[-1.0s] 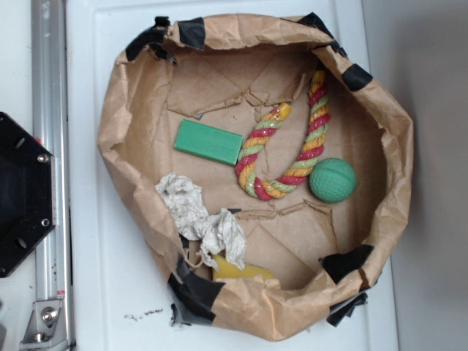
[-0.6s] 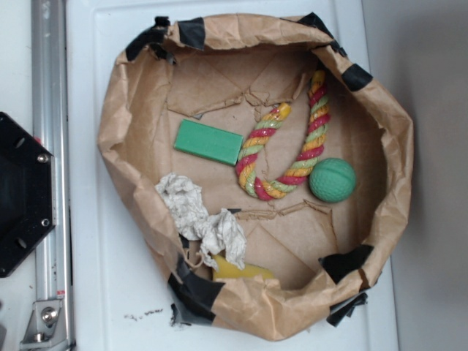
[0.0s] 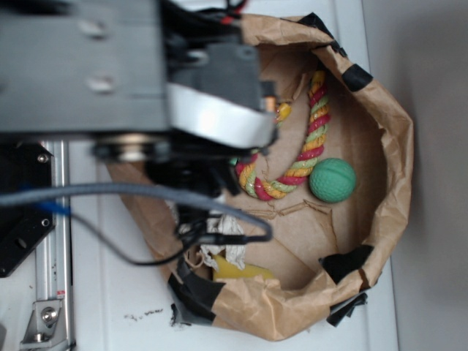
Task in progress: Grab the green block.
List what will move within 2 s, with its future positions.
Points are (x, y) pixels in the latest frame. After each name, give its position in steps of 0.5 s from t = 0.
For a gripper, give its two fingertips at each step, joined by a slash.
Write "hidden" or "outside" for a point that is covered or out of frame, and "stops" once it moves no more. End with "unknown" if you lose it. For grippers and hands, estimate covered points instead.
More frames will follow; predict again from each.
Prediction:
green block: (208, 143) (208, 143) (211, 144) hidden (222, 145)
black robot gripper: (205, 168)/(215, 107) (202, 166)/(213, 113) (205, 161)/(216, 123) (218, 160)/(227, 125) (218, 162)/(226, 127)

